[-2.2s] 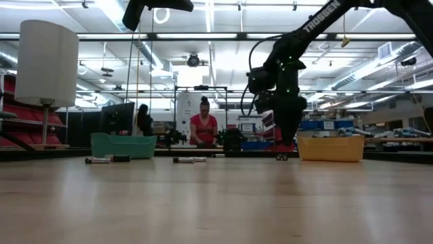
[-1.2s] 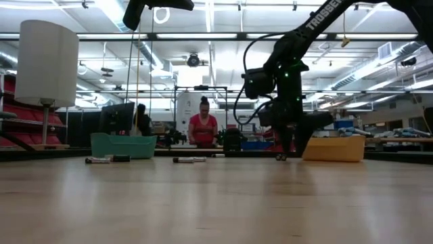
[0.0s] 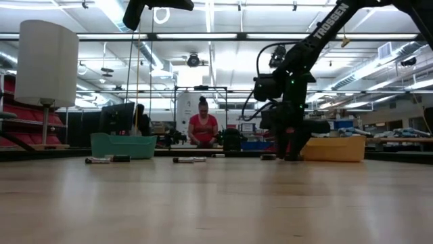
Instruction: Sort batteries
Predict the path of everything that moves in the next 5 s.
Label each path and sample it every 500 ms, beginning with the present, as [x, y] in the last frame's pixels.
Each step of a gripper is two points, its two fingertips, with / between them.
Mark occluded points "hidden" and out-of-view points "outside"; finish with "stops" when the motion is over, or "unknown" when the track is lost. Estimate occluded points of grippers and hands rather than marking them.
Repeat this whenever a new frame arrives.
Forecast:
black and copper battery: [294, 158] [295, 158] [295, 158] [293, 156] [290, 154] [291, 136] [244, 76] [199, 18] [187, 3] hidden hidden
robot's left gripper: [193, 7]/[194, 6] [193, 7]/[194, 6] [193, 8]/[193, 7] [193, 8]/[193, 7] [193, 7]/[194, 7] [194, 7]/[195, 6] [185, 45]/[186, 44] [196, 38]/[207, 29] [197, 23]/[208, 14] [201, 16]/[212, 6] [204, 9]/[210, 2]
robot's right gripper: [295, 166]/[285, 164] [294, 166]/[287, 165] [298, 166]/[292, 165] [295, 167]/[293, 166] [285, 154]/[283, 154] [289, 135]/[288, 136] [225, 65]/[224, 68] [199, 4]/[198, 8] outside outside outside

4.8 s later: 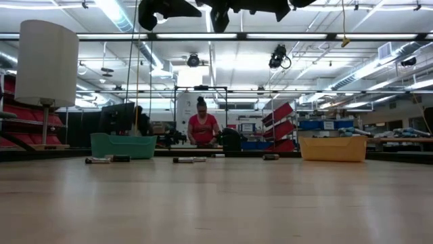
black and copper battery: hidden [199, 7] [166, 65] [118, 115] hidden hidden hidden hidden hidden hidden hidden
silver and black battery: [183, 160] [183, 160] [183, 160] [183, 160] [183, 160] [183, 160] [183, 160] [183, 160] [183, 160] [183, 160] [192, 157]
robot's left gripper: [202, 14]/[212, 3] [204, 8]/[207, 5] [175, 70]/[179, 68] [121, 120]/[126, 121] [131, 118]/[142, 118] [143, 102]/[147, 101] [109, 116]/[112, 114] [115, 110]/[119, 105] [119, 106]/[123, 100] stops
robot's right gripper: outside outside [214, 27]/[214, 41] [209, 11]/[207, 28] [221, 10]/[217, 30] [236, 73]/[237, 87] [230, 84]/[233, 94] [184, 122]/[189, 125] [175, 146]/[180, 145] [176, 167]/[182, 166] [188, 168]/[189, 167]

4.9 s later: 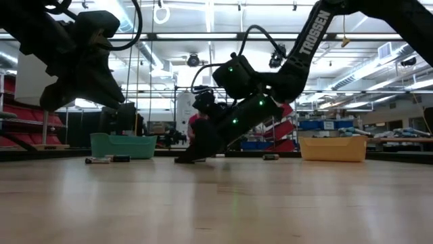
silver and black battery: [185, 160] [223, 145] [295, 121] hidden hidden hidden hidden hidden hidden hidden hidden
robot's left gripper: [119, 106]/[123, 101] [125, 101]/[129, 96] [128, 98]/[132, 93] [128, 97]/[132, 93] [127, 99]/[131, 95] [110, 124]/[112, 122] [119, 127]/[122, 124] [128, 120]/[133, 113] stops
robot's right gripper: [184, 172]/[184, 172] [223, 146]/[223, 146] [296, 121]/[297, 121] [321, 119]/[324, 118] [280, 94]/[283, 96] [220, 64]/[222, 70] [220, 64]/[221, 69] [213, 119]/[216, 123] [198, 148]/[200, 148] [201, 163]/[201, 162] [206, 166]/[206, 165]

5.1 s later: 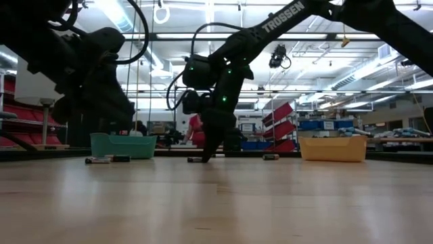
silver and black battery: [197, 160] [196, 159] [187, 157] [181, 156] [177, 156] [174, 155] [174, 155] [177, 155] [186, 156] [195, 156] [193, 156]
robot's left gripper: [127, 121]/[133, 113] [125, 123]/[131, 115] [134, 113]/[140, 105] [161, 97]/[166, 93] [168, 124]/[172, 122] [173, 146]/[180, 145] [169, 154]/[176, 153] [171, 155]/[176, 153] [177, 154]/[183, 153] [196, 152]/[204, 150] [193, 162]/[199, 161]
robot's right gripper: [207, 164]/[207, 164] [210, 144]/[210, 144] [190, 134]/[191, 135] [198, 83]/[198, 83] [219, 47]/[220, 48] [217, 44]/[218, 45] [216, 42]/[216, 43] [215, 42]/[215, 43] [214, 41]/[214, 41] stops

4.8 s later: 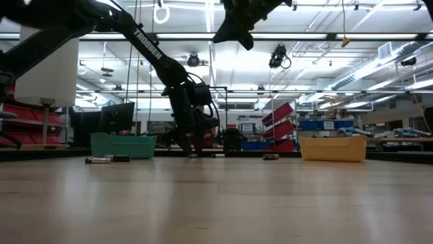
silver and black battery: [194, 156] [193, 156] [194, 157] [196, 159] [189, 163] [181, 167] [171, 167] [170, 164] [187, 143] [217, 109] [291, 110]
robot's left gripper: [193, 161]/[200, 159] [195, 162]/[196, 162] [194, 148]/[195, 148] [193, 121]/[193, 120] [140, 109]/[140, 107] [111, 92]/[111, 90] [99, 87]/[99, 85] [97, 87]/[97, 85] [112, 87]/[112, 85] [134, 80]/[135, 79] [142, 72]/[143, 71]
robot's right gripper: [213, 39]/[213, 40] [213, 39]/[214, 40] [218, 42]/[218, 43] [230, 53]/[230, 54] [223, 104]/[223, 110] [180, 160]/[182, 159] [185, 183]/[185, 180] [185, 176]/[185, 176] [200, 145]/[200, 145] [217, 103]/[218, 103] [293, 108]/[294, 108]

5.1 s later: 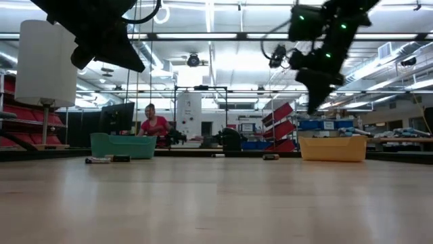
silver and black battery: [308, 112] [334, 126] hidden hidden hidden hidden hidden hidden hidden hidden hidden
silver and black battery: [97, 161] [97, 161] [97, 161] [97, 161] [97, 161] [97, 161] [96, 161] [89, 161] [116, 159] [115, 163] [98, 164]
robot's left gripper: [143, 70]/[144, 69] [147, 69]/[148, 69] [152, 66]/[153, 65] [160, 83]/[167, 78] [118, 124]/[122, 122] [104, 147]/[105, 146] [99, 159]/[97, 160] [99, 168]/[97, 168] [124, 157]/[124, 158] [132, 134]/[132, 134] [92, 105]/[92, 104]
robot's right gripper: [308, 113]/[309, 113] [330, 123]/[336, 122] [300, 100]/[305, 101] [263, 81]/[266, 87] [230, 75]/[232, 84] [223, 68]/[225, 78] [223, 68]/[225, 77] [223, 67]/[225, 77] [224, 70]/[226, 79] [232, 75]/[233, 86] [184, 108]/[187, 117]

